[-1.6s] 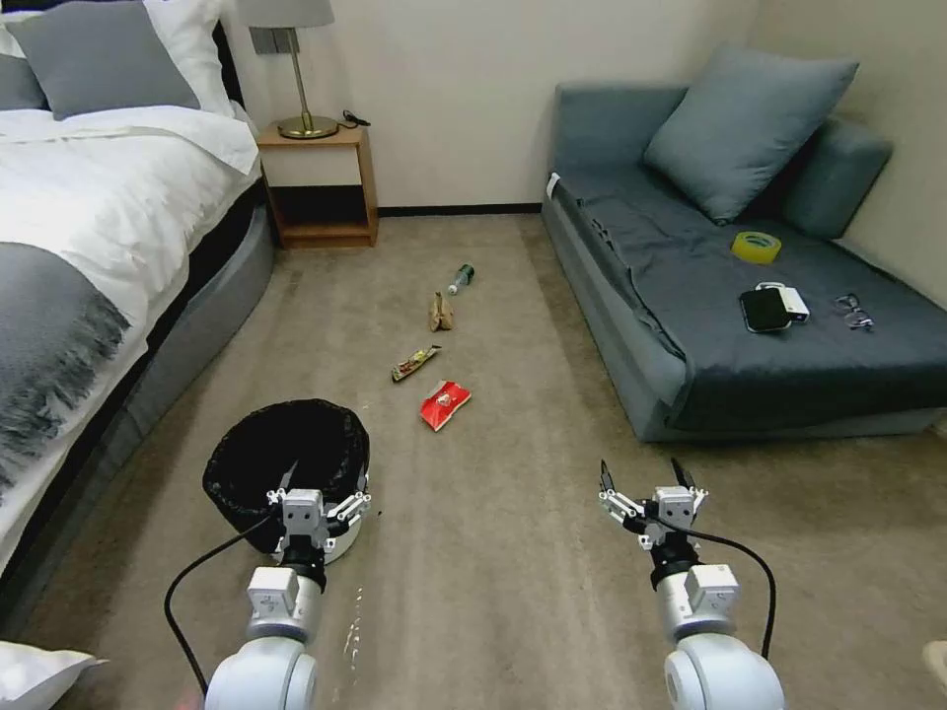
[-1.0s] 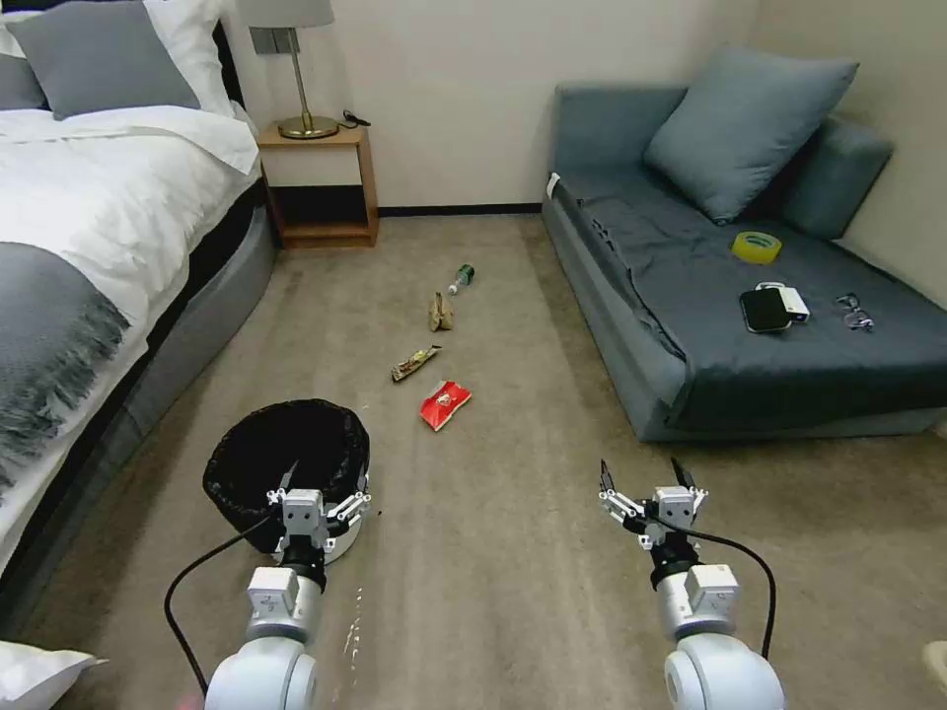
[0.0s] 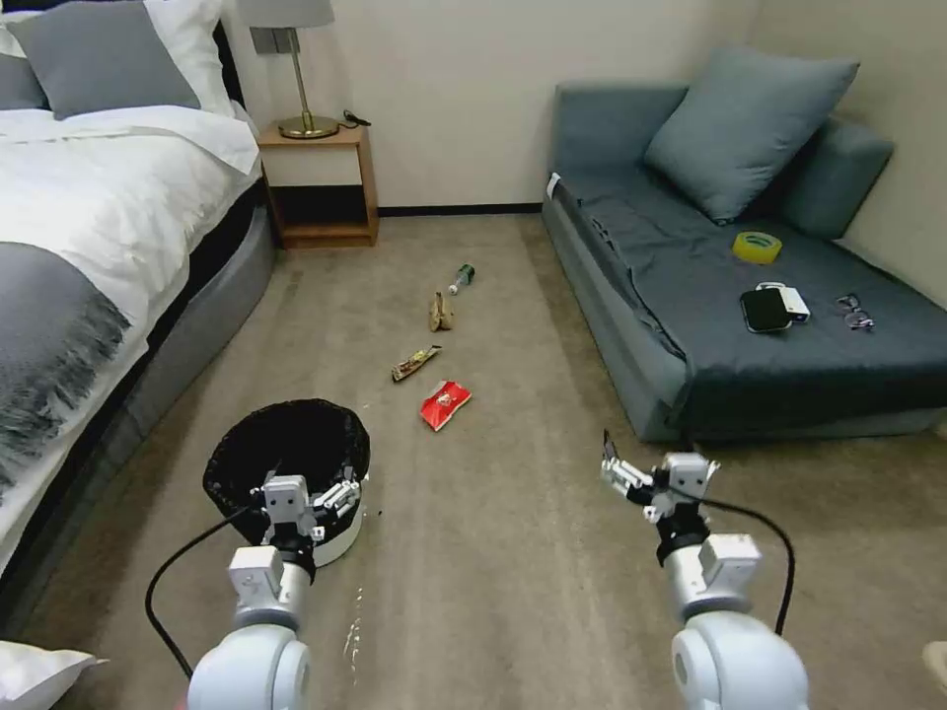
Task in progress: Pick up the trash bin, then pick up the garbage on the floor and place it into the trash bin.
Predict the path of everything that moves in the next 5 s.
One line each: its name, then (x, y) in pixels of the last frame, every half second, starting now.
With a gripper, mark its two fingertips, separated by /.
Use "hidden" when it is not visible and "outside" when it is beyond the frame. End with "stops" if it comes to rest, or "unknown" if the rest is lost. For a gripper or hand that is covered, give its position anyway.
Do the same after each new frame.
white trash bin with black liner: (289, 482) (289, 482) (289, 482) (289, 482) (289, 482) (289, 482) (289, 482) (290, 482) (296, 475) (268, 483) (252, 489)
robot's left gripper: (284, 467)/(353, 463) (264, 472)/(336, 459) (209, 482)/(282, 461) (127, 481)/(203, 449) (151, 462)/(216, 431) (186, 499)/(243, 468) (202, 509)/(246, 481) (224, 502)/(240, 491) (231, 490)/(232, 489) (188, 487)/(190, 487) (172, 499)/(174, 498)
robot's right gripper: (680, 439)/(608, 439) (701, 417)/(623, 413) (702, 422)/(624, 417) (699, 421)/(622, 415) (697, 419)/(620, 414) (696, 419)/(620, 414) (688, 416)/(613, 412) (691, 414)/(616, 409) (692, 398)/(617, 393) (705, 391)/(629, 385) (696, 388)/(621, 386)

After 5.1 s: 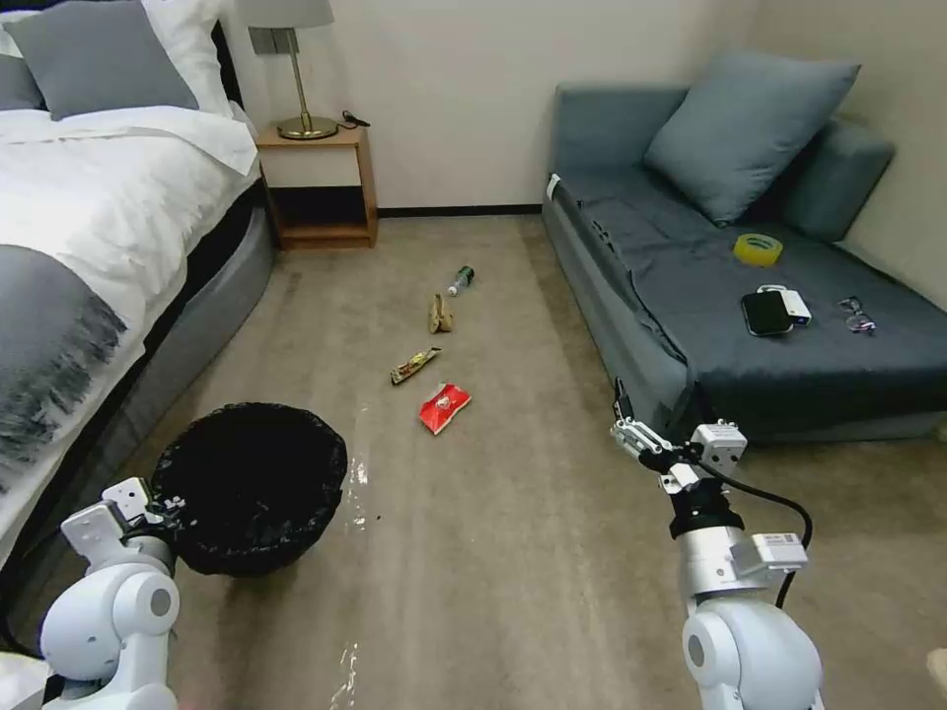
white trash bin with black liner: (250, 490) (245, 488) (240, 486) (237, 486) (238, 481) (234, 478) (220, 490) (206, 507) (203, 515) stops
red snack packet: (444, 407) (442, 453) (439, 499) (437, 540) (436, 558) stops
long gold snack wrapper: (414, 365) (410, 401) (405, 437) (401, 468) (400, 482) stops
crumpled brown paper bag: (440, 315) (438, 341) (437, 367) (436, 390) (435, 400) stops
robot's left gripper: (172, 499)/(174, 498) (169, 497)/(171, 496) (159, 497)/(161, 496) (158, 499)/(160, 498) (158, 503)/(160, 502) (157, 490)/(159, 489) (141, 505)/(142, 504) (122, 526)/(123, 525) (118, 536)/(120, 534) stops
robot's right gripper: (695, 389)/(620, 387) (694, 390)/(618, 389) (691, 392)/(615, 391) (685, 392)/(610, 392) (623, 401)/(553, 407) (503, 426)/(450, 448) (426, 458)/(418, 516) (427, 506)/(441, 558) (425, 519)/(437, 569) (421, 538)/(429, 578) (424, 549)/(426, 562)

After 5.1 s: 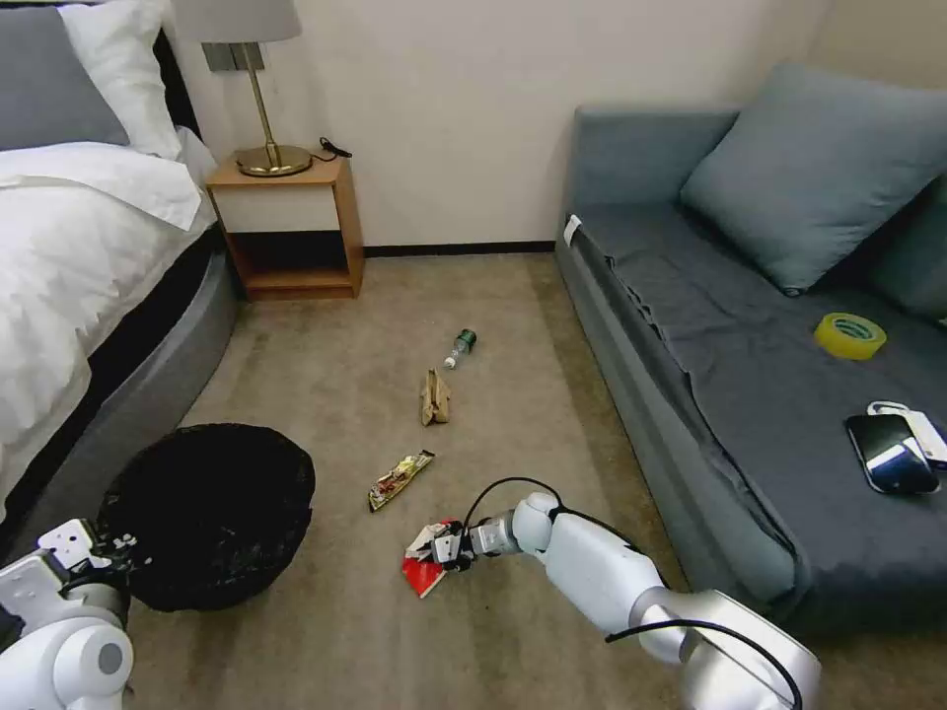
white trash bin with black liner: (207, 516) (207, 515) (215, 518) (228, 514) (238, 506) (244, 503) (250, 503) (250, 505) (246, 502) (241, 497) (238, 493)
red snack packet: (434, 556) (413, 526) (392, 465) (291, 453) (236, 480) (249, 473) (280, 517) (283, 528) (279, 523) (275, 517) (274, 513)
long gold snack wrapper: (400, 481) (400, 481) (400, 481) (400, 481) (400, 481) (400, 481) (400, 481) (400, 481) (398, 484) (396, 489) (395, 501)
robot's left gripper: (123, 537)/(125, 536) (122, 536)/(124, 535) (131, 535)/(133, 534) (149, 532)/(150, 531) (159, 522)/(161, 521) (165, 520)/(167, 519) (172, 519)/(173, 518) (170, 520)/(172, 519) (161, 515)/(163, 514) (156, 508)/(158, 507) (155, 507)/(157, 506)
robot's right gripper: (424, 550)/(426, 559) (418, 534)/(418, 535) (403, 453)/(403, 453) (295, 403)/(295, 403) (253, 476)/(247, 482) (270, 453)/(235, 493) (288, 453)/(252, 519) (327, 354)/(279, 408) (589, 282)/(520, 296) (647, 389)/(570, 391) (629, 399)/(554, 403)

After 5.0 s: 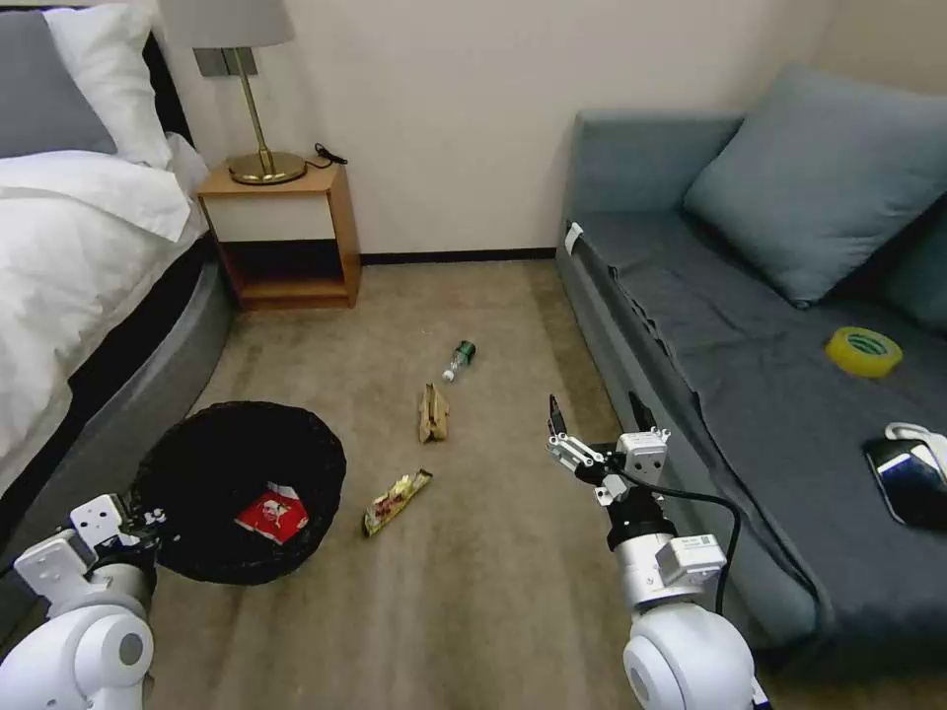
white trash bin with black liner: (238, 493) (228, 491) (226, 495) (224, 501) (221, 502) (216, 496) (220, 496) (222, 497) (223, 497) (226, 500) (232, 498)
long gold snack wrapper: (395, 501) (385, 580) (383, 591) (382, 598) (382, 598) (382, 598) (382, 598) (382, 598) (380, 593) (379, 565) (382, 565)
crumpled brown paper bag: (432, 414) (429, 467) (429, 475) stops
robot's left gripper: (155, 507)/(157, 506) (143, 508)/(145, 507) (144, 511)/(146, 510) (141, 522)/(143, 521) (142, 523)/(144, 522) (132, 517)/(133, 516) (138, 517)/(140, 516) (138, 518)/(140, 517) (139, 518)/(141, 517) (143, 520)/(145, 519) (151, 519)/(153, 518)
robot's right gripper: (629, 399)/(554, 403) (620, 400)/(546, 406) (541, 378)/(479, 401) (458, 432)/(434, 483) (409, 512)/(415, 563) (407, 547)/(419, 596) (407, 538)/(416, 588) (402, 547)/(408, 583) (406, 562)/(408, 571) (408, 567)/(408, 568) (407, 545)/(407, 545)

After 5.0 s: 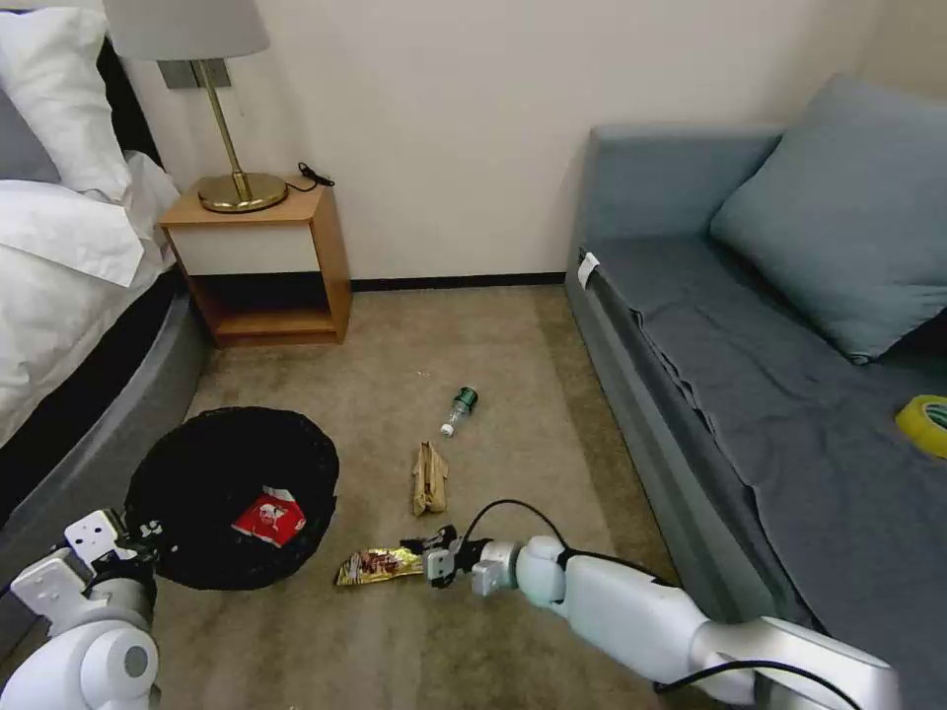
white trash bin with black liner: (232, 498) (235, 497) (238, 497) (240, 497) (240, 497) (240, 497) (240, 497) (240, 497) (246, 501) (255, 506) (269, 505)
red snack packet: (271, 518) (274, 516) (275, 515) (277, 515) (277, 515) (277, 515) (277, 515) (277, 515) (280, 520) (287, 525) (301, 525)
long gold snack wrapper: (382, 565) (383, 564) (383, 564) (383, 564) (383, 564) (383, 562) (382, 557) (381, 551) (405, 475) (392, 407) (249, 454)
robot's left gripper: (151, 519)/(153, 518) (155, 517)/(157, 516) (157, 517)/(159, 516) (158, 517)/(160, 516) (158, 518)/(160, 517) (158, 517)/(160, 516) (158, 516)/(160, 515) (158, 516)/(160, 515) (157, 518)/(159, 517) (178, 522)/(180, 521) (192, 520)/(193, 519)
robot's right gripper: (407, 545)/(407, 545) (416, 545)/(415, 552) (422, 546)/(423, 581) (428, 533)/(429, 584) (425, 523)/(424, 573) (418, 530)/(418, 569) (419, 549)/(420, 561) (418, 555)/(418, 555) (437, 515)/(437, 515) (447, 413)/(447, 414) (296, 476)/(296, 476)

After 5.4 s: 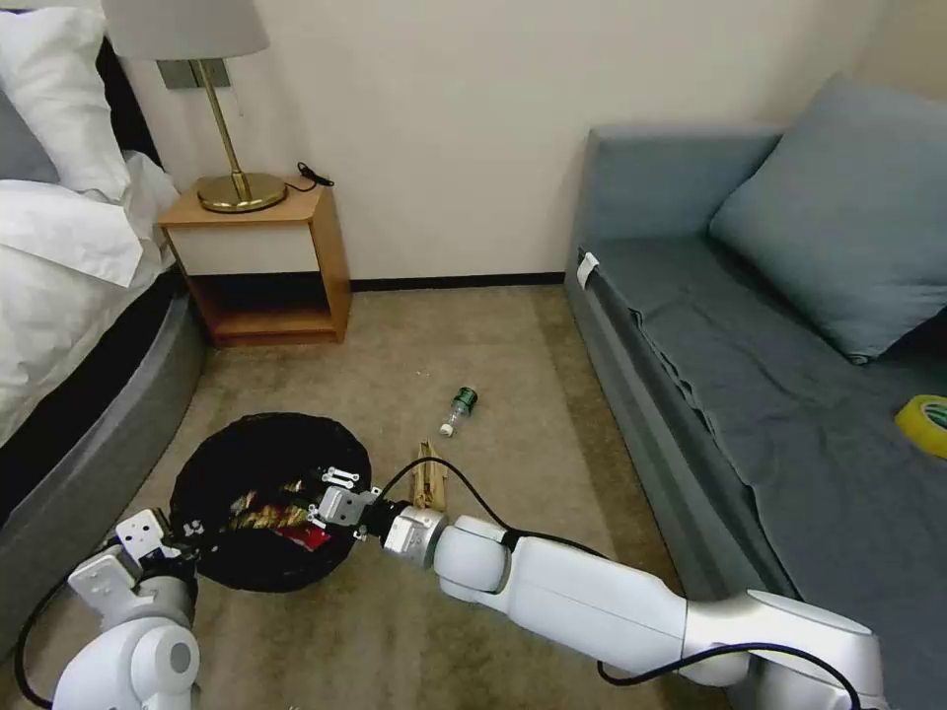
white trash bin with black liner: (269, 503) (262, 507) (254, 506) (255, 502) (253, 498) (249, 495) (244, 488) (241, 490) stops
red snack packet: (302, 524) (296, 530) (292, 528) (292, 525) (291, 518) (288, 510) stops
crumpled brown paper bag: (429, 479) (429, 479) (429, 479) (429, 479) (427, 512) (425, 552) stops
robot's left gripper: (193, 518)/(195, 517) (184, 521)/(185, 520) (172, 520)/(174, 519) (174, 516)/(176, 515) (172, 512)/(174, 511) (168, 511)/(170, 510) (162, 504)/(163, 503) (160, 510)/(161, 509) (162, 514)/(164, 512) stops
robot's right gripper: (303, 469)/(292, 492) (470, 309)/(419, 343) (670, 343)/(591, 351) (646, 404)/(568, 409) (626, 408)/(551, 416) (588, 410)/(520, 427) (494, 450)/(443, 468) (460, 524)/(416, 550) (463, 537)/(423, 565) (453, 541)/(425, 562) (439, 545)/(433, 549)

